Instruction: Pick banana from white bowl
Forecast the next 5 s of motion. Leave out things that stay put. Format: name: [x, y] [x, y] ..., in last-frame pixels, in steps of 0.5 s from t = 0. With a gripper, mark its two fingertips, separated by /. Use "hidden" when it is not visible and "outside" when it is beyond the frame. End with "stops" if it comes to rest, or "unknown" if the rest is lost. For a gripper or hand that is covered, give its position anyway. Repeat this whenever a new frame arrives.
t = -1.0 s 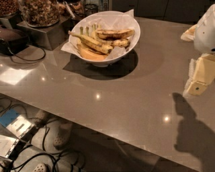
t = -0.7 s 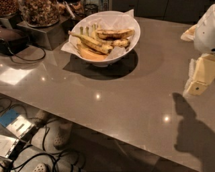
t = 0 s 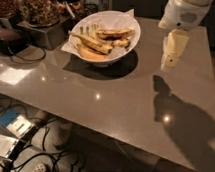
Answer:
robot gripper with yellow fingers: [165, 70]/[159, 26] [158, 65]/[154, 21] [144, 55]/[142, 14] [126, 44]/[125, 3] [123, 42]/[121, 2] [115, 36]/[117, 3] [107, 34]/[113, 8] [108, 34]/[113, 14] [111, 36]/[115, 20] [111, 39]/[114, 26] [111, 42]/[113, 31]

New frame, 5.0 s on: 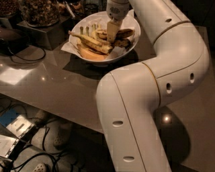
brown-spotted banana: [115, 34] [115, 33] [114, 33] [116, 28] [117, 25] [118, 25] [121, 27] [125, 29] [126, 31] [126, 31] [124, 35]
robot gripper with yellow fingers: [111, 42]/[113, 31] [110, 42]/[113, 32] [110, 41]/[112, 33] [111, 36]/[114, 28] [113, 33]/[115, 25] [114, 33]/[116, 25] [116, 36]/[119, 27] [119, 38]/[122, 29] [121, 40]/[123, 31] [119, 41]/[122, 31] [116, 45]/[119, 35]

